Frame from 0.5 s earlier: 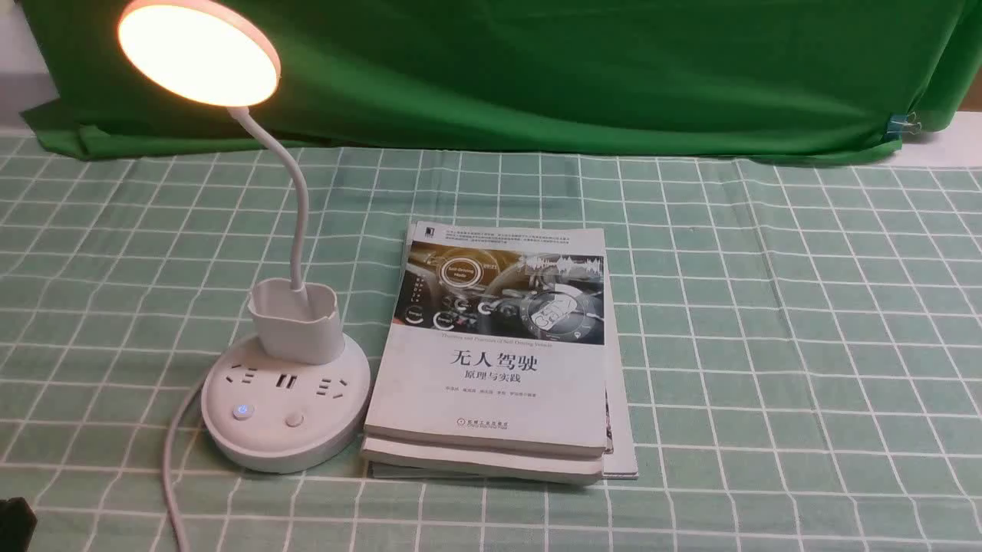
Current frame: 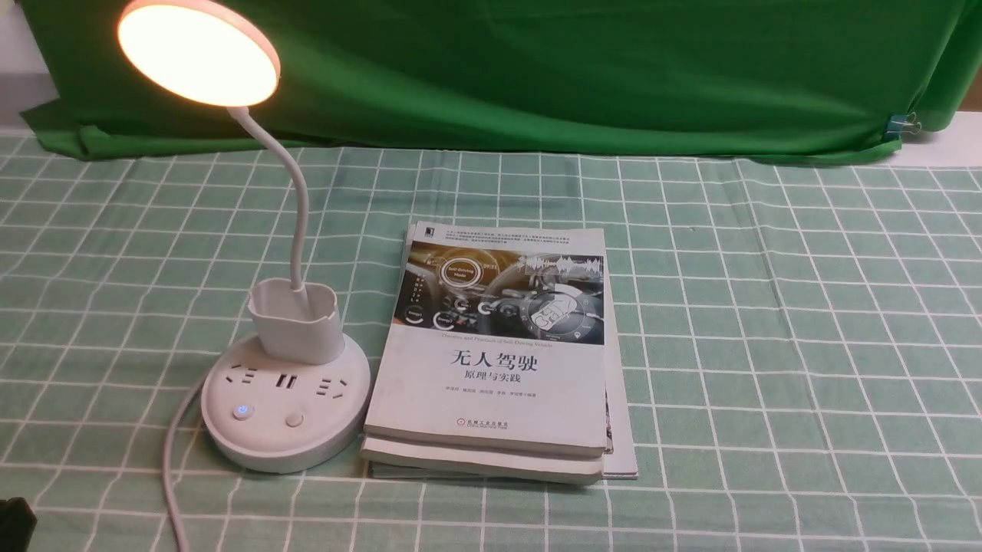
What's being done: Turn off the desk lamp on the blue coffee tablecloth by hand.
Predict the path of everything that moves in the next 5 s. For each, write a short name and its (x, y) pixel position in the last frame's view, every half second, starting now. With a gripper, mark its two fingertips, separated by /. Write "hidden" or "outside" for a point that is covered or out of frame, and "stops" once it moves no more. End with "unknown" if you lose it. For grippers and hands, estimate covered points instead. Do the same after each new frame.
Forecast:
robot's left gripper: outside outside outside (82, 472)/(86, 472) (246, 462)/(247, 462) (287, 433)/(287, 433) (300, 429)/(300, 429) (300, 445)/(300, 445) (301, 409)/(301, 409) (303, 432)/(303, 432) (303, 434)/(303, 434)

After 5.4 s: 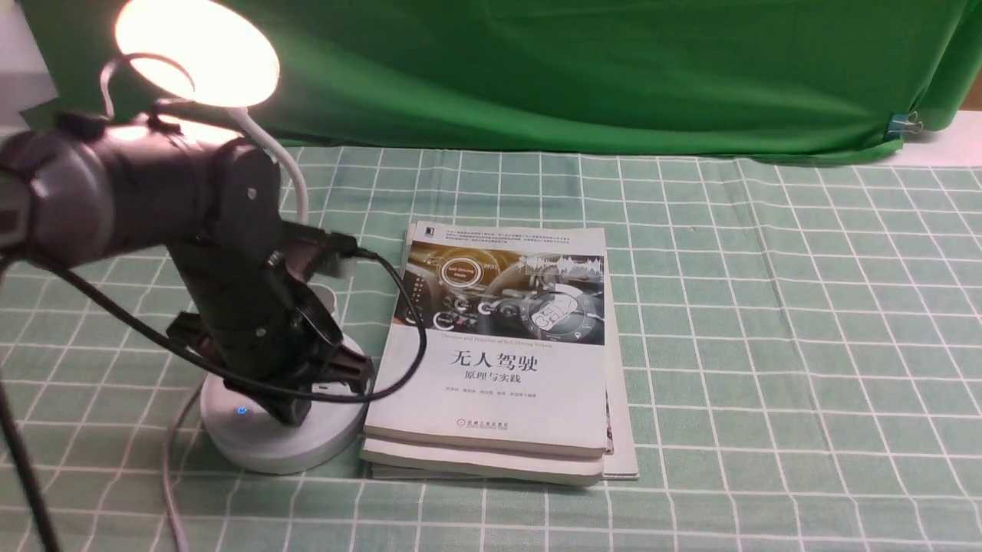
robot's left gripper: (302, 423)/(303, 423) (292, 390)/(293, 390) (305, 435)/(305, 435) (301, 419)/(301, 419) (223, 373)/(223, 373) (119, 450)/(119, 450) (117, 527)/(118, 527) (99, 504)/(100, 504) outside outside/(0, 524) (0, 524)/(0, 524)

